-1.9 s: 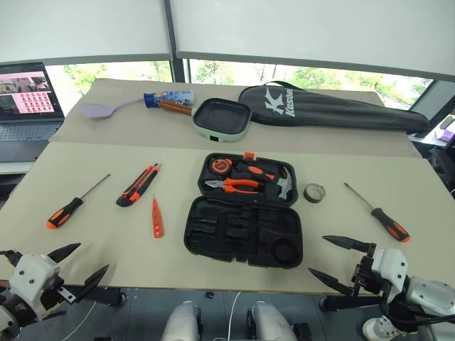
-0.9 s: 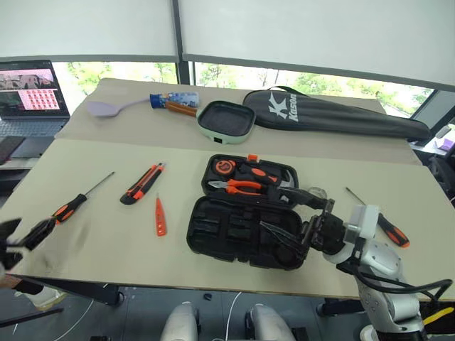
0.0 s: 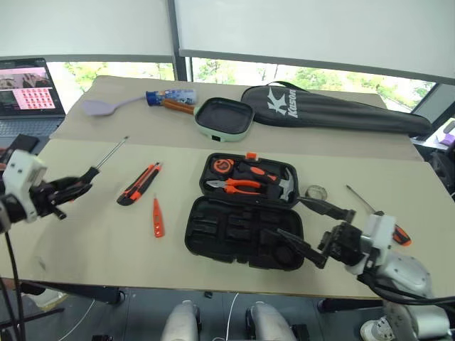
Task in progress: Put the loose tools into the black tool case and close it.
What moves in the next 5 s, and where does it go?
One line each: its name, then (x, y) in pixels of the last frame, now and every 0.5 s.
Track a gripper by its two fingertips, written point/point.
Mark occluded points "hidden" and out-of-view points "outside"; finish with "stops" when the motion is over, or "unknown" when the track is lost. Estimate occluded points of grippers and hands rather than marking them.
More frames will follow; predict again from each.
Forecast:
black and orange screwdriver: (87, 176) (222, 200) (229, 206) (231, 206) (233, 206) (235, 207) (234, 206) (233, 206) (232, 206) (231, 207) (228, 206)
black and orange screwdriver: (384, 220) (383, 217) (387, 220) (388, 220) (389, 221) (389, 221) (386, 219) (384, 217) (384, 217) (384, 217) (300, 188)
left gripper: (87, 178)/(92, 185) (215, 196)/(213, 206) (225, 201)/(221, 209) (229, 202)/(226, 209) (233, 202)/(230, 209) (240, 204)/(238, 210) (210, 183)/(215, 209) (154, 209)/(164, 241) (168, 214)/(177, 250) (196, 210)/(203, 250) (181, 206)/(193, 241)
right gripper: (297, 198)/(277, 229) (341, 210)/(321, 242) (338, 215)/(316, 246) (336, 215)/(314, 245) (333, 214)/(312, 244) (330, 214)/(309, 243) (372, 223)/(345, 245) (431, 268)/(397, 280) (421, 251)/(397, 260) (397, 222)/(386, 229) (314, 190)/(312, 201)

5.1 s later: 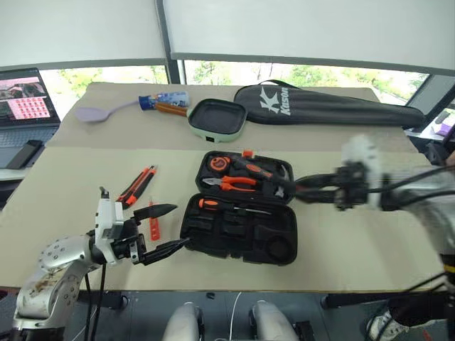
black and orange screwdriver: (279, 181) (270, 217) (264, 218) (264, 220) (262, 220) (262, 220) (262, 220) (261, 220) (262, 221) (264, 221) (266, 221)
orange voltage tester pen: (154, 220) (158, 218) (156, 219) (158, 217) (157, 217) (158, 217) (158, 217) (157, 217) (157, 217) (162, 206) (189, 201)
orange and black utility knife: (136, 188) (139, 184) (137, 185) (140, 184) (139, 184) (140, 184) (141, 185) (139, 186) (140, 186) (142, 185) (144, 183)
roll of dark tape: (311, 192) hidden hidden hidden (316, 191) (316, 192) (316, 193) (314, 193) (315, 193) (317, 194) (320, 194)
left gripper: (177, 206)/(191, 239) (173, 212)/(185, 245) (173, 212)/(186, 245) (176, 211)/(188, 244) (175, 208)/(188, 240) (119, 226)/(141, 247) (63, 243)/(93, 254) (77, 242)/(104, 248) (129, 227)/(147, 230) (156, 209)/(164, 213) (182, 200)/(185, 209)
right gripper: (294, 182)/(294, 195) (282, 211)/(284, 222) (274, 212)/(275, 224) (275, 201)/(276, 224) (255, 215)/(255, 218) (283, 210)/(278, 225) (312, 205)/(300, 232) (320, 199)/(307, 230) (308, 185)/(298, 221) (304, 182)/(294, 218) (311, 196)/(300, 230)

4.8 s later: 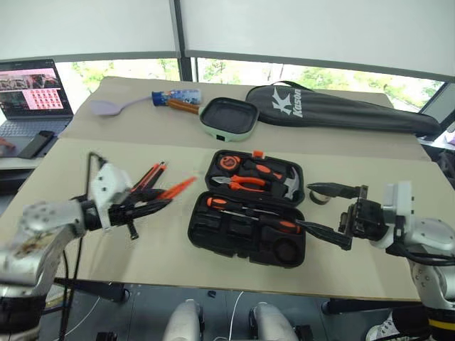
orange voltage tester pen: (173, 191) (212, 215) (223, 220) (221, 218) (221, 220) (223, 221) (225, 221) (223, 221) stops
left gripper: (166, 191)/(172, 200) (205, 212)/(205, 221) (216, 218)/(214, 226) (219, 211)/(214, 225) (221, 214)/(215, 227) (223, 218)/(218, 227) (225, 216)/(221, 227) (226, 219)/(224, 222) (79, 211)/(112, 221) (80, 190)/(110, 197) (136, 184)/(150, 190)
right gripper: (306, 186)/(295, 221) (319, 212)/(307, 244) (323, 219)/(310, 251) (320, 217)/(308, 249) (316, 218)/(304, 249) (315, 221)/(303, 251) (315, 222)/(302, 251) (315, 220)/(302, 249) (332, 210)/(314, 236) (317, 195)/(299, 225) (304, 190)/(285, 218)

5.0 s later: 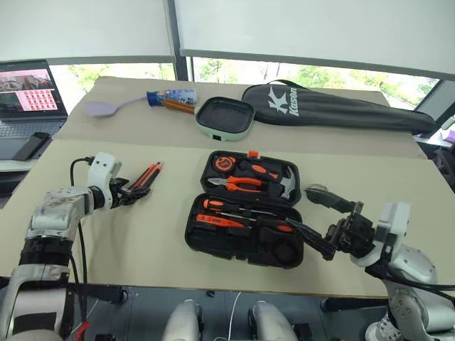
orange and black utility knife: (140, 183) (188, 217) (221, 238) (228, 241) (231, 244) stops
left gripper: (136, 184)/(150, 190) (177, 212)/(181, 225) (207, 229)/(204, 246) (219, 231)/(215, 244) (226, 229)/(222, 238) (229, 230)/(226, 238) (228, 233)/(225, 240) (210, 211)/(215, 232) (178, 197)/(188, 227) (173, 196)/(184, 227) (186, 195)/(195, 227)
right gripper: (304, 190)/(285, 218) (310, 203)/(296, 236) (315, 216)/(304, 251) (319, 223)/(307, 256) (323, 219)/(309, 249) (325, 218)/(310, 246) (325, 219)/(309, 246) (365, 226)/(342, 250) (396, 222)/(368, 245) (363, 204)/(345, 227) (317, 190)/(310, 206)

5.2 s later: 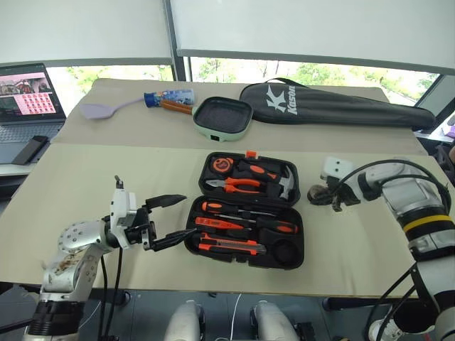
orange and black utility knife: (228, 245) (229, 245) (228, 244) (230, 244) (231, 248) (232, 251) (232, 252) (233, 252) (236, 251) (232, 250) (227, 251)
roll of dark tape: (318, 195) (288, 217) (287, 248) (287, 251) (288, 253) (290, 255) (292, 256) (294, 256) (295, 255) (293, 253) (286, 253)
left gripper: (187, 197)/(197, 229) (192, 219)/(192, 259) (193, 222)/(192, 262) (176, 207)/(183, 238) (188, 203)/(191, 222) (199, 200)/(199, 207) (206, 198)/(205, 202) (215, 190)/(214, 195) (217, 188)/(216, 193) (203, 184)/(203, 189) (185, 188)/(188, 195)
right gripper: (316, 193)/(311, 202) (290, 217)/(287, 229) (290, 250)/(284, 263) (287, 232)/(291, 253) (289, 221)/(291, 235) (291, 210)/(291, 217) (291, 201)/(291, 206) (290, 191)/(291, 196) (292, 193)/(293, 198) (291, 190)/(292, 194) (298, 195)/(296, 203)

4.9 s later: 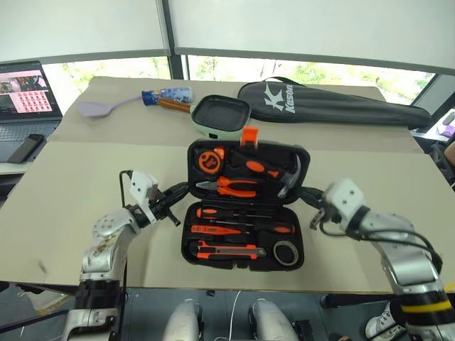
black tool case: (246, 205) (240, 238) (241, 239) (241, 234) (237, 217) (236, 214) stops
left gripper: (189, 183)/(191, 188) (168, 209)/(177, 222) (187, 193)/(188, 199) (195, 205)/(194, 211) (191, 212)/(191, 217) (215, 199)/(215, 203) (233, 193)/(233, 196) (236, 194)/(236, 197) (235, 195)/(235, 198) (238, 198)/(238, 201) (240, 201)/(240, 204)
right gripper: (296, 189)/(296, 194) (302, 221)/(296, 239) (305, 274)/(304, 280) (279, 264)/(279, 268) (277, 223)/(277, 226) (275, 230)/(275, 233) (270, 233)/(270, 236) (267, 229)/(267, 233) (270, 226)/(270, 230) (268, 226)/(268, 230) (265, 227)/(265, 230)

